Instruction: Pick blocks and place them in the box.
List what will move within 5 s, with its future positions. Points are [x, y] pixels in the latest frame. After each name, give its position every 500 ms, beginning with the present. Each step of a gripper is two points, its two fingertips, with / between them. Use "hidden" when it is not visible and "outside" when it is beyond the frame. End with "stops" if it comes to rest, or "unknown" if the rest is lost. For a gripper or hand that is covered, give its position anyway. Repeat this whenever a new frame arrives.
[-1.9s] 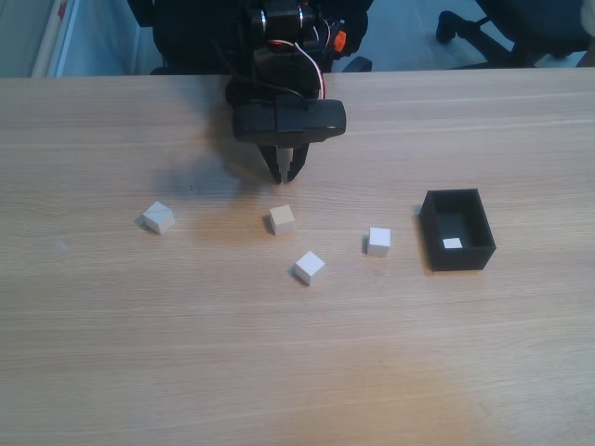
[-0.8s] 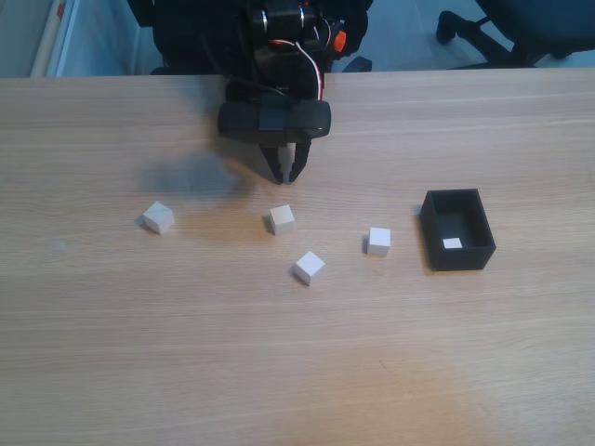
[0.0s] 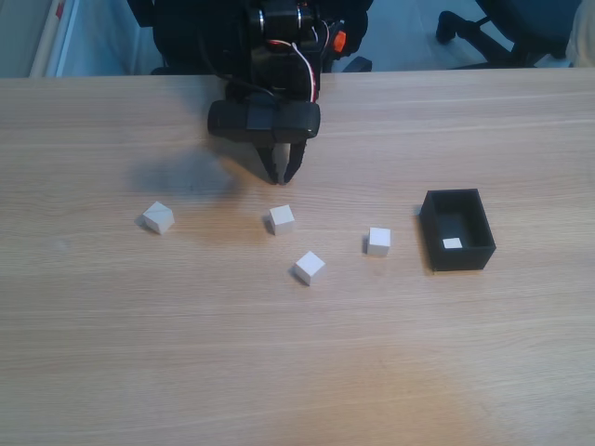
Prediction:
white cube: [378, 242] [378, 242] [378, 242] [378, 242] [378, 242] [378, 242] [378, 242] [382, 232] [422, 196] [454, 206] [456, 229]
gripper: [277, 181]/[277, 181] [287, 174]/[299, 174] [326, 183]/[348, 182] [353, 205]/[377, 205] [365, 224]/[400, 225] [367, 237]/[404, 239] [362, 246]/[391, 248] [365, 239]/[376, 240] [432, 200]/[444, 198] [451, 193]/[485, 188] [343, 200]/[343, 200]

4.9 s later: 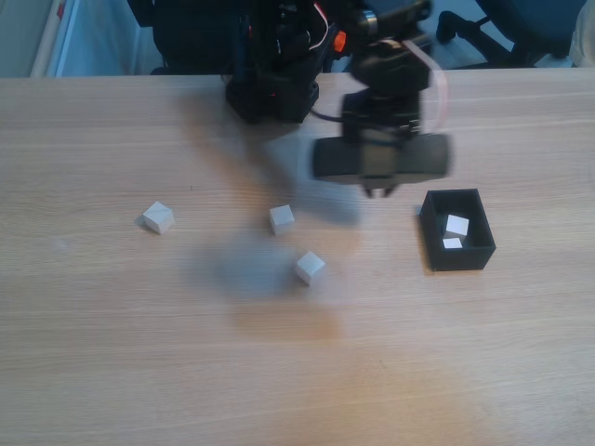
white cube: [282, 220] [282, 220] [282, 220] [282, 220] [282, 220] [320, 209] [359, 199] [401, 194] [443, 190] [454, 209] [452, 216]
gripper: [379, 199]/[380, 199] [274, 190]/[288, 191] [265, 202]/[293, 200] [265, 215]/[295, 213] [267, 226]/[294, 225] [272, 228]/[282, 227] [368, 201]/[379, 199] [430, 191]/[442, 189] [455, 187]/[467, 187] [451, 181]/[487, 182] [333, 181]/[364, 185]

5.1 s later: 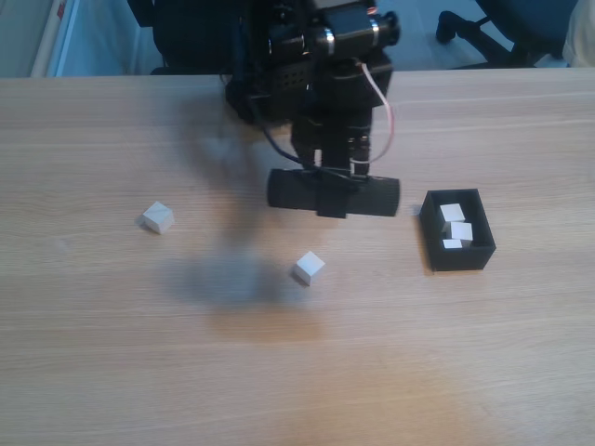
white cube: [310, 268] [310, 268] [310, 268] [310, 268] [310, 268] [310, 268] [301, 270] [338, 246] [422, 201] [457, 205] [452, 226]
gripper: [319, 182]/[351, 186] [296, 215]/[333, 211] [295, 235]/[331, 228] [296, 257]/[331, 249] [290, 276]/[327, 268] [291, 287]/[326, 279] [291, 288]/[301, 286] [334, 260]/[344, 257] [429, 194]/[441, 191] [459, 199]/[474, 197] [451, 196]/[478, 194]

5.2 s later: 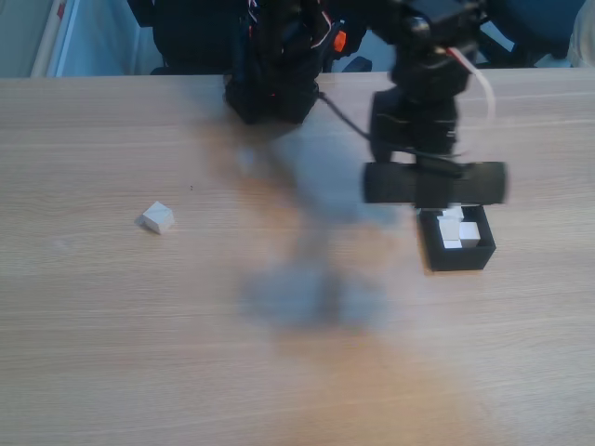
white cube: [158, 217] [158, 217] [158, 217] [158, 217] [158, 217] [158, 217] [176, 214] [264, 197] [352, 179] [415, 172] [455, 176]
gripper: [398, 193]/[425, 194] [263, 175]/[291, 181] [166, 186]/[193, 199] [148, 201]/[172, 216] [148, 212]/[173, 228] [154, 214]/[176, 229] [152, 218]/[160, 223] [177, 212]/[186, 217] [341, 190]/[352, 188] [421, 170]/[430, 165] [453, 183]/[463, 178]

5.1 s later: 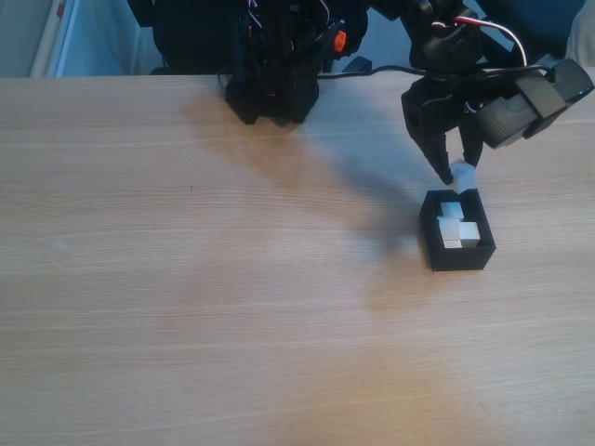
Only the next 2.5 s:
white cube: [463, 177] [456, 196] [453, 204] stops
gripper: [456, 184]/[467, 178] [457, 186]/[469, 179] [378, 162]/[378, 162] [315, 177]/[315, 177] [283, 185]/[283, 185] [276, 180]/[276, 180]

